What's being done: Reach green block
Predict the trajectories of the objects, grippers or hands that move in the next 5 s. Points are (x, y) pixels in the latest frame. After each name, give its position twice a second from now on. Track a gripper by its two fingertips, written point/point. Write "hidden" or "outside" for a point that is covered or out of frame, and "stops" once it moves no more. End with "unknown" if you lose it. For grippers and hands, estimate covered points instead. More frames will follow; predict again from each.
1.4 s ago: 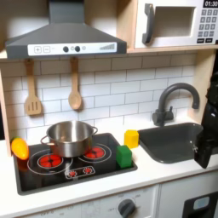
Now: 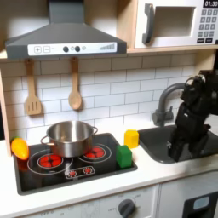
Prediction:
gripper: (172, 163)/(189, 157) (158, 156)/(175, 150) (150, 152)/(167, 147) (137, 150)/(153, 145) (128, 148)/(144, 143) (122, 148)/(138, 142) (118, 148)/(135, 143) (116, 150)/(132, 144) (114, 150)/(130, 145) (115, 151)/(131, 146) (113, 156)/(129, 150)

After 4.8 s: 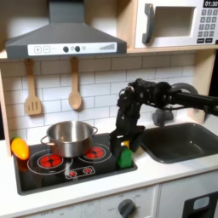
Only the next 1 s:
gripper: (114, 154)/(129, 148) (113, 157)/(128, 152) (112, 162)/(127, 157)

